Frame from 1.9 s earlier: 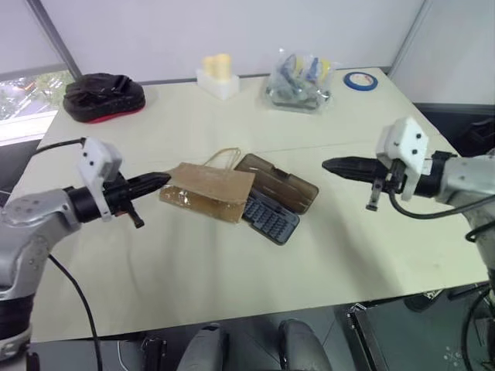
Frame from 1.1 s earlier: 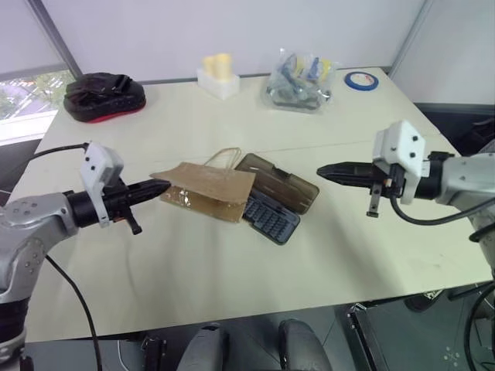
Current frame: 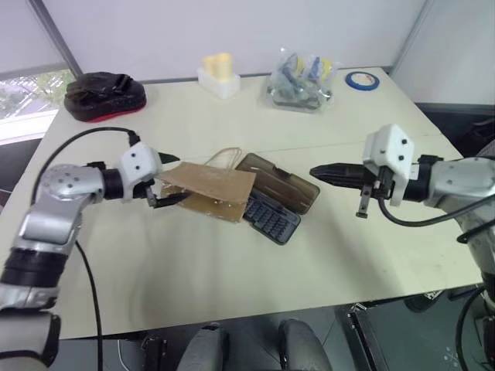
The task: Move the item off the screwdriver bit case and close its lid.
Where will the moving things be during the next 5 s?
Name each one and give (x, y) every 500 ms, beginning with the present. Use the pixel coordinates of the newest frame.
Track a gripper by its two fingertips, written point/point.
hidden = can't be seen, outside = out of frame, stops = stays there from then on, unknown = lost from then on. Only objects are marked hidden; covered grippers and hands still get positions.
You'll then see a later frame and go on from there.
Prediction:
brown paper bag: (207, 190) (209, 189) (207, 190) (208, 189) (208, 188) (171, 183) (93, 197) (62, 206) (60, 209) stops
left gripper: (180, 159)/(192, 194) (205, 165)/(210, 195) (198, 168)/(204, 201) (199, 174)/(205, 201) (200, 183)/(201, 193) (169, 184)/(169, 187) (94, 193)/(95, 195) (54, 191)/(91, 197) (131, 169)/(169, 188) (197, 167)/(217, 192) (198, 172)/(217, 198)
right gripper: (310, 170)/(310, 173) (309, 175)/(309, 178) (310, 176)/(310, 179) (310, 173)/(310, 176) (309, 171)/(309, 174) (302, 175)/(302, 179) (288, 179)/(288, 182) (283, 181)/(283, 184) (291, 172)/(291, 175) (302, 166)/(301, 170) (304, 177)/(300, 182)

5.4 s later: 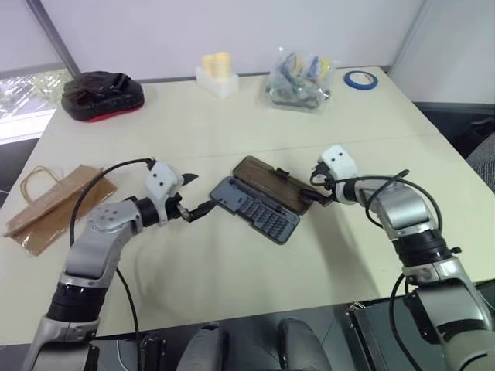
screwdriver bit case with translucent lid: (265, 199) (266, 190) (254, 214) (255, 223) (256, 226) stops
left gripper: (199, 176)/(217, 202) (197, 170)/(217, 196) (194, 161)/(214, 187) (193, 160)/(215, 185) (193, 161)/(215, 185) (199, 165)/(219, 191) (218, 194)/(228, 227) (222, 217)/(228, 237) (225, 239)/(227, 247) (229, 248)/(229, 251) (230, 249)/(230, 251)
right gripper: (306, 186)/(300, 192) (308, 188)/(306, 192) (291, 187)/(291, 190) (282, 184)/(283, 187) (277, 185)/(278, 188) (276, 180)/(283, 195) (273, 158)/(277, 192) (276, 157)/(278, 192) (279, 156)/(279, 192) (266, 165)/(268, 198) (270, 171)/(264, 198)

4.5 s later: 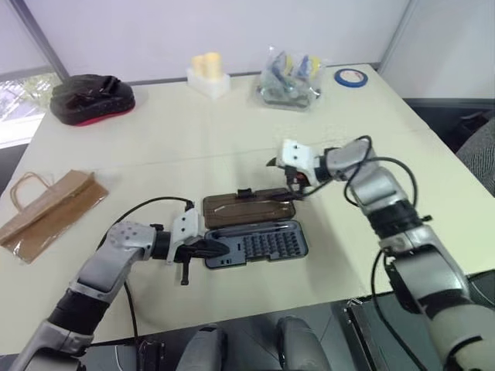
screwdriver bit case with translucent lid: (253, 228) (254, 228) (254, 228) (253, 227) (253, 226) (250, 224) (247, 222) stops
left gripper: (229, 248)/(229, 251) (230, 249)/(230, 251) (230, 249)/(230, 251) (230, 245)/(230, 248) (230, 242)/(230, 245) (229, 240)/(229, 243) (227, 235)/(227, 237) (213, 179)/(214, 181) (203, 158)/(204, 160) (211, 175)/(211, 177) (222, 203)/(222, 206)
right gripper: (266, 165)/(268, 198) (270, 171)/(264, 198) (272, 175)/(265, 198) (271, 181)/(268, 196) (269, 187)/(270, 193) (271, 187)/(272, 194) (271, 187)/(273, 192) (271, 181)/(273, 185) (265, 176)/(269, 181) (264, 176)/(268, 183) (269, 176)/(271, 183)

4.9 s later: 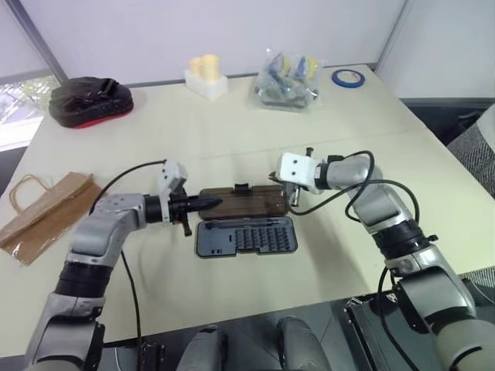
left gripper: (222, 200)/(222, 202) (222, 217)/(222, 219) (221, 233)/(221, 236) (221, 235)/(221, 238) (220, 231)/(220, 233) (218, 226)/(218, 229) (209, 200)/(209, 203) (200, 179)/(200, 181) (203, 190)/(203, 192) (209, 198)/(209, 200) (214, 199)/(214, 202)
right gripper: (268, 177)/(271, 182) (271, 173)/(270, 188) (273, 169)/(269, 193) (273, 178)/(272, 193) (273, 185)/(275, 190) (269, 184)/(272, 188) (266, 182)/(269, 185) (264, 178)/(267, 181) (262, 177)/(266, 182) (270, 162)/(273, 176) (293, 141)/(293, 166)

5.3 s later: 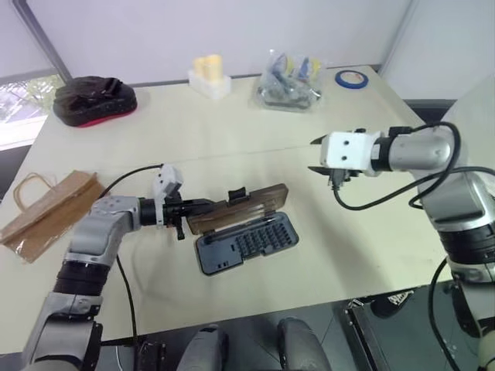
screwdriver bit case with translucent lid: (244, 229) (248, 242) (254, 241) (252, 242) (251, 242) (250, 241) (245, 239) (242, 238) stops
left gripper: (216, 203)/(216, 206) (219, 229)/(219, 232) (230, 243)/(229, 247) (227, 230)/(227, 233) (237, 211)/(237, 213) (248, 214)/(248, 217) (247, 219)/(246, 221) (242, 218)/(241, 220) (236, 216)/(236, 218) (235, 218)/(235, 220) (241, 213)/(241, 216)
right gripper: (310, 143)/(308, 168) (309, 142)/(306, 166) (303, 172)/(302, 195) (288, 223)/(285, 239) (267, 254)/(267, 257) (250, 257)/(250, 260) (248, 255)/(248, 258) (244, 253)/(244, 256) (241, 249)/(241, 252) (240, 250)/(240, 254) (245, 248)/(245, 251)

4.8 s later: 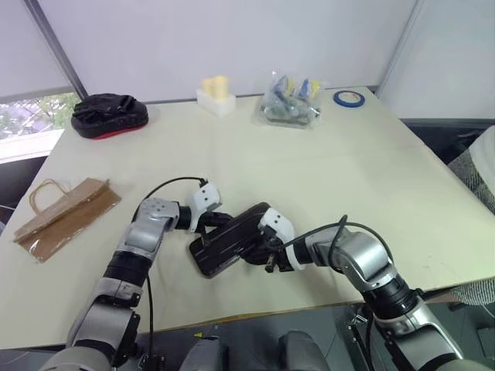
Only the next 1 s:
screwdriver bit case with translucent lid: (237, 240) (245, 230) (252, 221)
left gripper: (236, 220)/(236, 222) (248, 204)/(248, 206) (259, 189)/(259, 191)
right gripper: (241, 253)/(241, 256) (250, 240)/(250, 244) (259, 228)/(259, 231)

